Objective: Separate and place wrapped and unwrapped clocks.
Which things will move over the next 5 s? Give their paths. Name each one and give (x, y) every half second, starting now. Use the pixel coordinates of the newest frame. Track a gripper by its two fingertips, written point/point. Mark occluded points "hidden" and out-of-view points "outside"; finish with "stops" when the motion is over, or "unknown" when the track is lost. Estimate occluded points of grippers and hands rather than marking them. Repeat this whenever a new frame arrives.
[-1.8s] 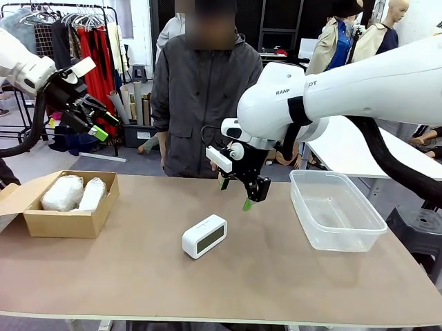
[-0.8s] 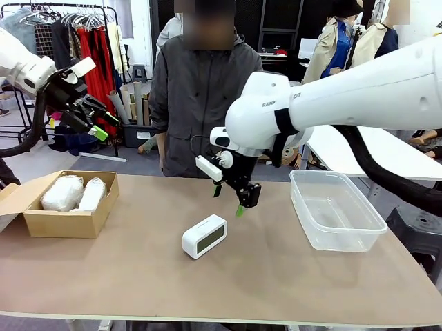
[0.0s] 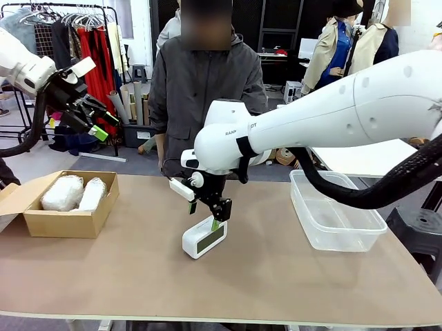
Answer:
white digital clock: (204, 237) (204, 237) (204, 237) (204, 236) (204, 232) (205, 209) (214, 177) (230, 138) (249, 97) (263, 73) (267, 77)
robot's right gripper: (193, 214)/(214, 230) (193, 223)/(215, 237) (196, 229)/(217, 242) (201, 232)/(213, 240) (200, 231)/(212, 238) (198, 207)/(208, 216) (212, 175)/(218, 185) (227, 131)/(229, 141) (253, 87)/(250, 97) (270, 69)/(261, 78) (271, 73)/(262, 83)

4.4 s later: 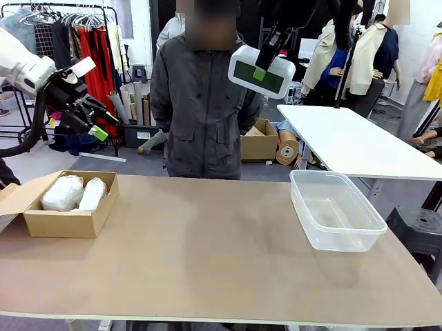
white digital clock: (262, 72) (266, 76) (267, 77) (267, 77) (267, 77) (267, 77) (267, 77) (278, 93) (300, 114) (316, 142) (321, 159)
robot's right gripper: (266, 68)/(259, 78) (271, 73)/(262, 83) (271, 73)/(262, 83) (271, 73)/(262, 83) (271, 73)/(262, 83) (271, 73)/(262, 83) (271, 73)/(262, 83) (281, 90)/(272, 98) (306, 110)/(293, 115) (322, 139)/(308, 144) (332, 157)/(315, 160)

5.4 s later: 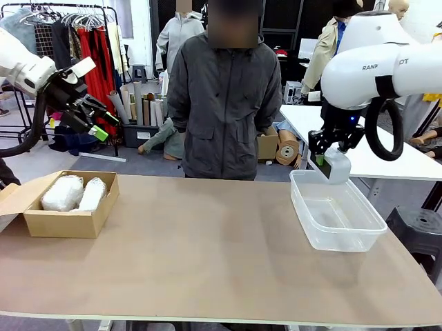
white digital clock: (329, 164) (327, 164) (328, 164) (328, 174) (328, 183) (329, 191) (329, 196) (329, 197) (326, 198) (324, 201) (324, 203)
robot's right gripper: (337, 160)/(321, 162) (334, 161)/(318, 163) (336, 161)/(319, 163) (334, 170)/(319, 169) (334, 182)/(319, 181) (336, 189)/(322, 189) (337, 195)/(322, 194) (337, 195)/(322, 194) (334, 197)/(319, 196) (330, 198)/(316, 196) (330, 201)/(316, 199)

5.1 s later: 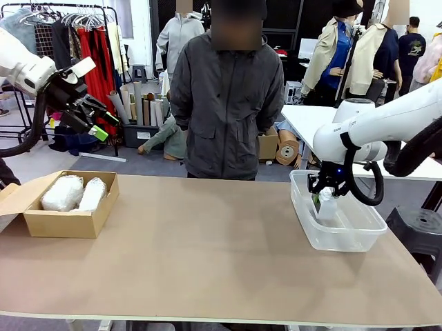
robot's right gripper: (330, 201)/(317, 200) (331, 206)/(317, 204) (333, 206)/(317, 204) (340, 204)/(314, 201) (345, 195)/(318, 193) (350, 189)/(325, 190) (350, 190)/(324, 191) (348, 189)/(323, 191) (328, 170)/(309, 175) (315, 151)/(311, 156) (323, 145)/(331, 152)

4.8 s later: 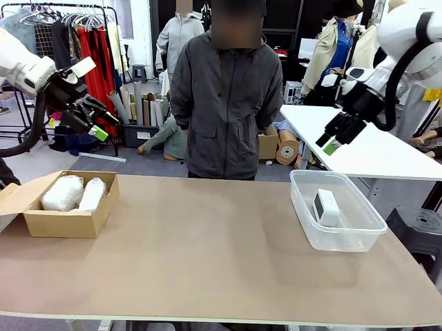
robot's right gripper: (319, 146)/(325, 153) (321, 146)/(330, 153) (316, 142)/(323, 151) (297, 133)/(305, 144) (300, 129)/(308, 139) stops

